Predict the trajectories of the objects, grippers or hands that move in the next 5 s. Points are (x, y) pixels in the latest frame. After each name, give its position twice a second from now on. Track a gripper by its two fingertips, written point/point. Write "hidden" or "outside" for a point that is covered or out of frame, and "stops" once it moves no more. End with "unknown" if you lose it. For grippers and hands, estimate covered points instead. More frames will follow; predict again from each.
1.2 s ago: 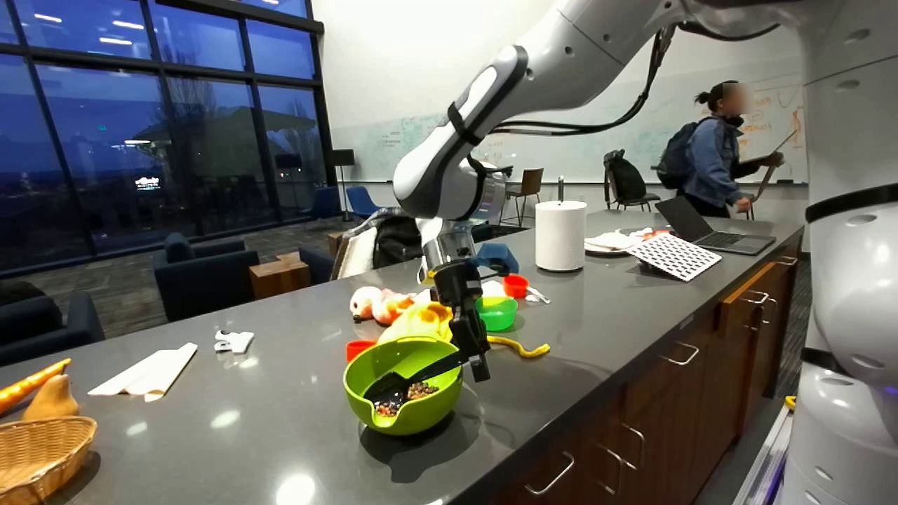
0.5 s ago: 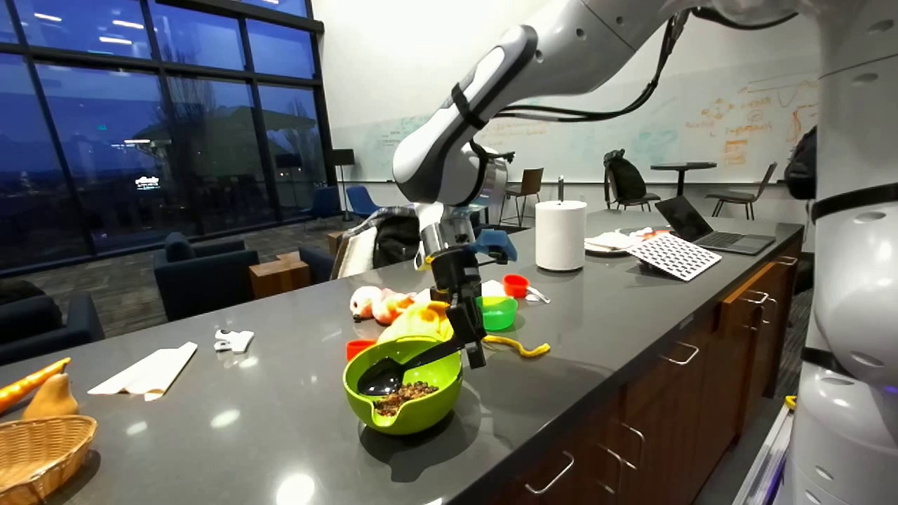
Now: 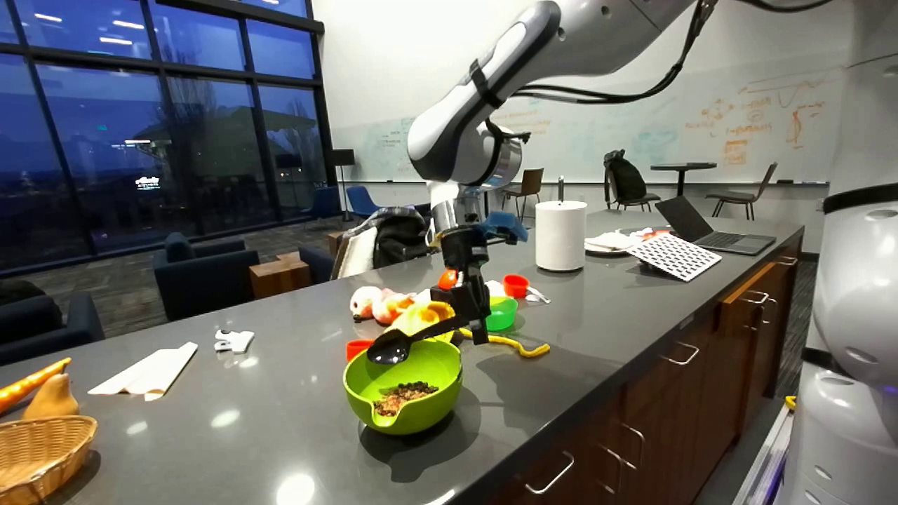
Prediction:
black slotted spoon: (420, 335) (450, 300) (473, 314) (494, 331) (498, 344) (503, 358) (506, 368) (507, 372) stops
gripper: (482, 345)/(482, 345) (502, 315)/(501, 315) (525, 325)/(524, 325) (543, 350)/(542, 349) (548, 371)/(547, 371) (551, 384)/(550, 383) (554, 388)/(540, 383) (552, 381)/(530, 377) (536, 366)/(512, 380) (532, 340)/(507, 364) (530, 328)/(498, 348)

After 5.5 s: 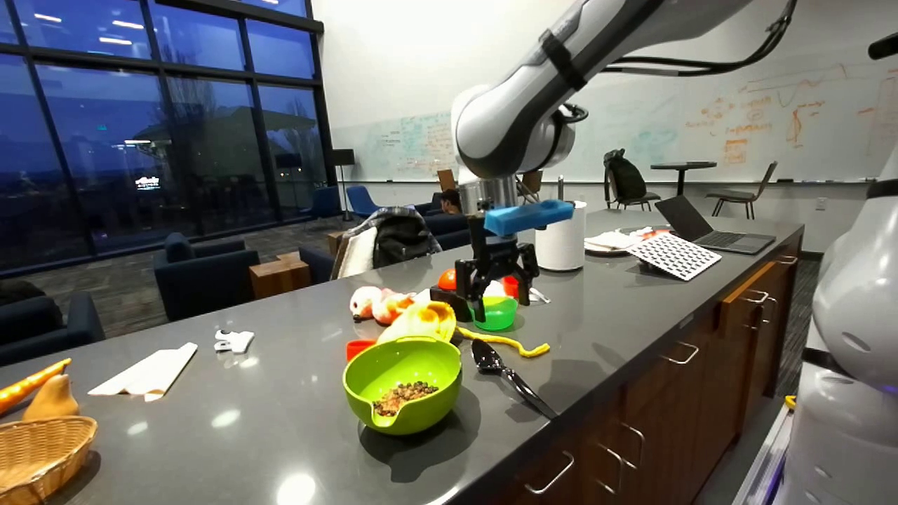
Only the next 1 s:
gripper: (522, 307)/(482, 322) (504, 275)/(463, 289) (495, 252)/(456, 267)

